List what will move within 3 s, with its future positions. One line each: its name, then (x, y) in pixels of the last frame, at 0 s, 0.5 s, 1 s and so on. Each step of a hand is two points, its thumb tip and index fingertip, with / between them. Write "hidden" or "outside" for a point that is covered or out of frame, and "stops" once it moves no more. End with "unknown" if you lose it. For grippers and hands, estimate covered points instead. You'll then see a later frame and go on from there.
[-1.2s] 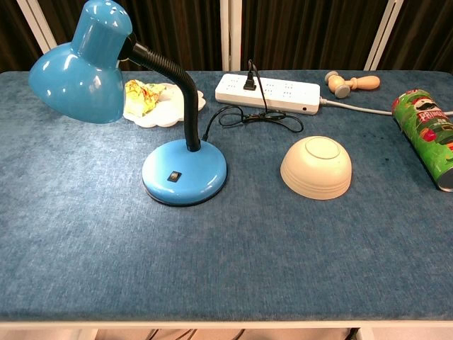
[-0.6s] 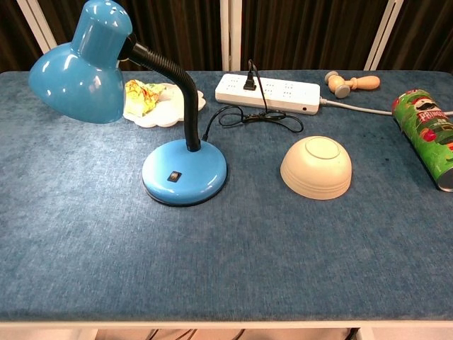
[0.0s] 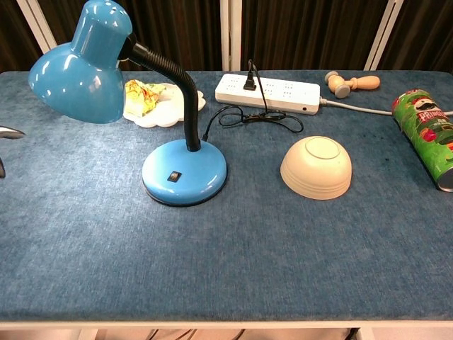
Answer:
white and black robot hand: (0, 198)/(26, 135) (76, 225)/(117, 174) (115, 215)/(155, 169) (125, 207)/(164, 173) (134, 207)/(173, 175) (136, 207)/(176, 176) (138, 208)/(178, 176)

